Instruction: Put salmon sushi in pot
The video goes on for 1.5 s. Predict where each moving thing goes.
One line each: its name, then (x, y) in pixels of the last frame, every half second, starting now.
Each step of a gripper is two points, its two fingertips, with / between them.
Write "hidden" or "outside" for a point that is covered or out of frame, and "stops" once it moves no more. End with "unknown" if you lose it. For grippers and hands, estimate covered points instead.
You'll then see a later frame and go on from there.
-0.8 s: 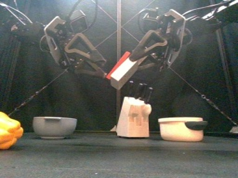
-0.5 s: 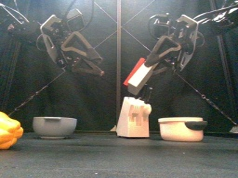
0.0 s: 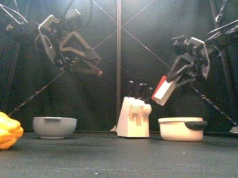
salmon sushi: (164, 91) (170, 106) (171, 122) (173, 122)
right gripper: (168, 81)/(174, 87) (173, 97)/(180, 101) (172, 100)/(179, 110) (172, 99)/(180, 110)

